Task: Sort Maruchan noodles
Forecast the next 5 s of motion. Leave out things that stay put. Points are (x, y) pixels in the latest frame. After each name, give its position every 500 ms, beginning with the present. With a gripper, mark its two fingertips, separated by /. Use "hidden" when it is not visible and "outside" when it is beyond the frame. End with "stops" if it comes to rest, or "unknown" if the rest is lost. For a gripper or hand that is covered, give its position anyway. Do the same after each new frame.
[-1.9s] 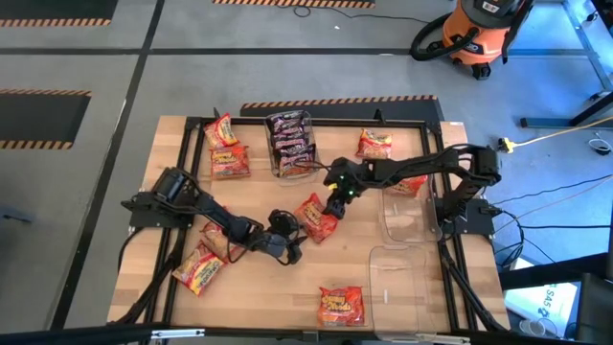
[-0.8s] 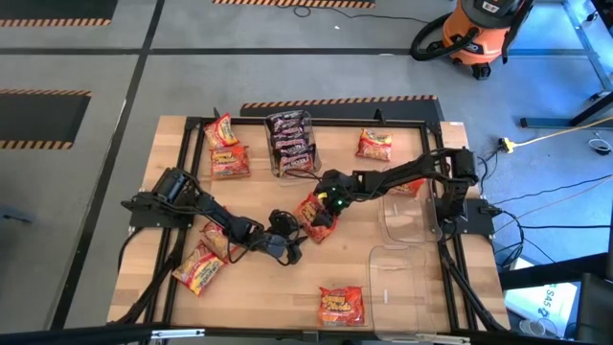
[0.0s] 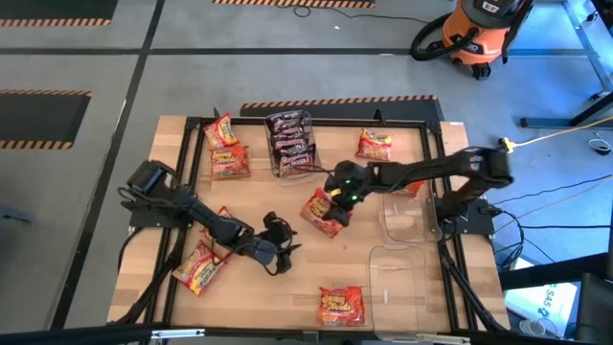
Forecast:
red-orange Maruchan noodle packet: (325, 213) (377, 199) (405, 191) (408, 185) (404, 186) (399, 187) stops
red-orange Maruchan noodle packet: (406, 182) (406, 182) (406, 182) (406, 181) (403, 180) (399, 179) (396, 177) (395, 174) stops
clear plastic bin: (409, 206) (409, 206) (411, 205) (410, 205) (407, 204) (404, 203) (401, 201) (400, 197) stops
robot's left gripper: (298, 235)/(301, 245) (297, 236)/(301, 247) (298, 232)/(302, 242) (299, 230)/(303, 241) (298, 232)/(302, 242) (299, 232)/(302, 242) (299, 232)/(302, 243) (299, 232)/(303, 243) (299, 232)/(302, 243) (302, 240)/(305, 251) (297, 267)/(299, 278)
robot's right gripper: (323, 219)/(324, 215) (376, 207)/(377, 202) (411, 194)/(412, 188) (406, 194)/(406, 188) (400, 198)/(400, 192) (393, 199)/(393, 194) (393, 197)/(393, 185) (394, 190)/(394, 177) (395, 187)/(396, 174) (368, 215)/(369, 202) (349, 308)/(344, 292)

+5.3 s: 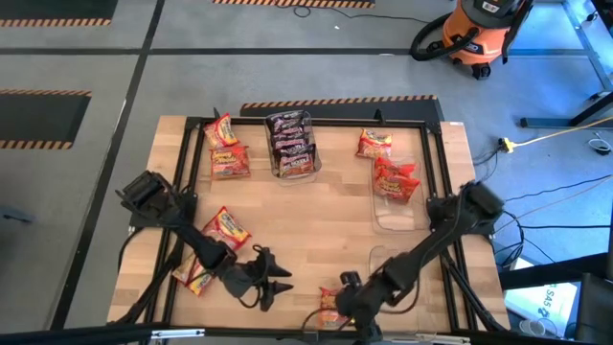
red-orange Maruchan noodle packet: (340, 308) (323, 283) (315, 274) (312, 270) (311, 271) (311, 273) (311, 274) (314, 273) (320, 270) (341, 247) (393, 210)
robot's left gripper: (292, 277)/(293, 287) (288, 284)/(289, 295) (290, 274)/(292, 285) (307, 277)/(310, 289) (309, 275)/(312, 286) (306, 278)/(308, 290) (305, 279)/(308, 291) (306, 278)/(308, 290) (302, 286)/(303, 300) (296, 290)/(296, 304) (300, 287)/(301, 300)
robot's right gripper: (348, 325)/(343, 309) (323, 297)/(322, 282) (307, 274)/(307, 259) (314, 253)/(315, 240) (316, 258)/(319, 245) (312, 272)/(315, 257) (305, 279)/(309, 267) (305, 278)/(306, 273) (311, 275)/(310, 273) (340, 247)/(339, 245) (395, 194)/(395, 191)

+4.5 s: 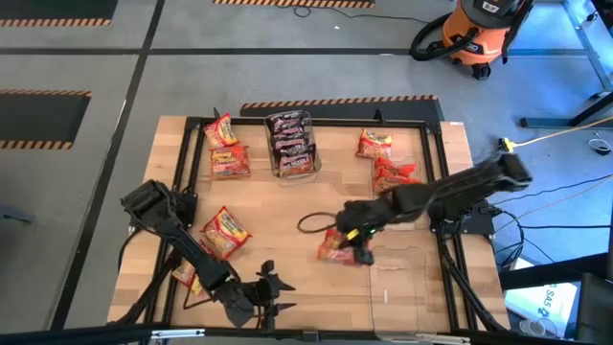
red-orange Maruchan noodle packet: (341, 247) (393, 210) (409, 192) (401, 194) (399, 196) (397, 197) (395, 201) stops
red-orange Maruchan noodle packet: (230, 162) (230, 162) (230, 162) (230, 162) (230, 162) (230, 162) (230, 162) (230, 162) (230, 163) (230, 167) (262, 205)
robot's left gripper: (296, 290)/(296, 304) (300, 287)/(301, 300) (302, 286)/(302, 299) (302, 286)/(303, 299) (302, 284)/(303, 297) (300, 289)/(300, 302) (274, 261)/(278, 273) (234, 183)/(244, 189) (225, 163)/(235, 167) (233, 175)/(242, 180) (262, 212)/(268, 219)
robot's right gripper: (340, 247)/(339, 245) (395, 194)/(395, 191) (397, 187)/(398, 183) (392, 195)/(392, 192) (388, 196)/(388, 189) (388, 198)/(390, 185) (334, 224)/(334, 210) (318, 244)/(318, 231) (316, 245)/(316, 232) (318, 244)/(317, 230) (346, 230)/(346, 216)

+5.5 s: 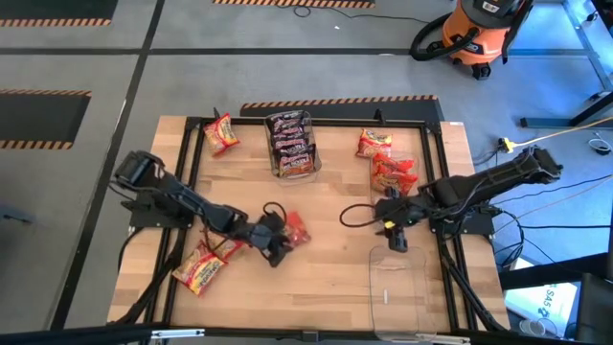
robot's right gripper: (375, 234)/(375, 221) (375, 211)/(381, 201) (377, 213)/(383, 202) (380, 204)/(380, 204) (387, 195)/(387, 195) (382, 180)/(382, 180) (386, 184)/(388, 178) (361, 192)/(363, 181) (385, 205)/(388, 193) (391, 211)/(395, 200) (395, 197)/(399, 187)

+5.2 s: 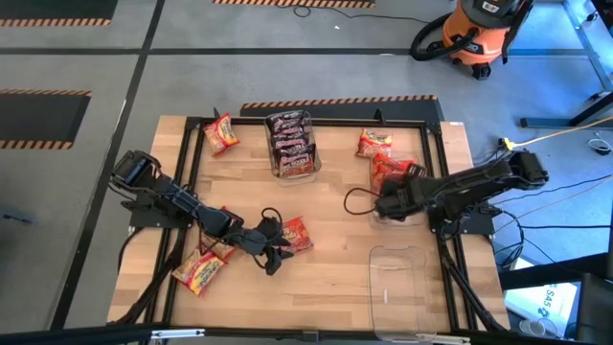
red-orange Maruchan noodle packet: (289, 237) (289, 237) (289, 237) (291, 239) (297, 243) (300, 244) (300, 244) (300, 244) (301, 243) (299, 242) (301, 237)
robot's left gripper: (291, 245)/(294, 255) (292, 246)/(295, 255) (287, 260)/(289, 269) (279, 255)/(284, 263) (279, 244)/(284, 252) (288, 245)/(292, 254) (286, 249)/(290, 259) (286, 249)/(290, 259) (286, 248)/(290, 258) (287, 247)/(291, 257) (286, 252)/(289, 263)
robot's right gripper: (399, 191)/(403, 181) (391, 191)/(396, 181) (318, 215)/(320, 204) (302, 223)/(304, 212) (313, 250)/(313, 239) (319, 232)/(321, 221) (316, 236)/(320, 226) (310, 239)/(316, 230) (304, 241)/(310, 233) (298, 246)/(303, 236) (297, 241)/(298, 237)

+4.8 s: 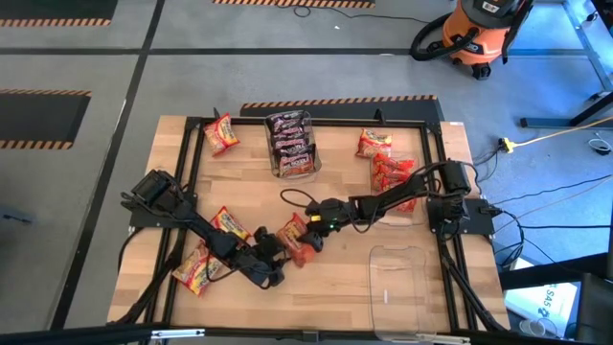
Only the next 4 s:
red-orange Maruchan noodle packet: (297, 240) (308, 232) (352, 217) (404, 200) (403, 204) (398, 207) stops
robot's left gripper: (287, 248)/(291, 259) (286, 256)/(289, 266) (288, 249)/(292, 259) (289, 246)/(293, 256) (289, 245)/(293, 255) (290, 244)/(294, 254) (289, 244)/(294, 254) (291, 241)/(295, 250) (264, 247)/(269, 255)
robot's right gripper: (296, 241)/(298, 234) (304, 237)/(304, 231) (352, 210)/(352, 203) (398, 193)/(399, 187) (399, 207)/(400, 201) (392, 217)/(393, 211) (393, 220)/(395, 209) (374, 214)/(377, 200) (325, 219)/(325, 204)

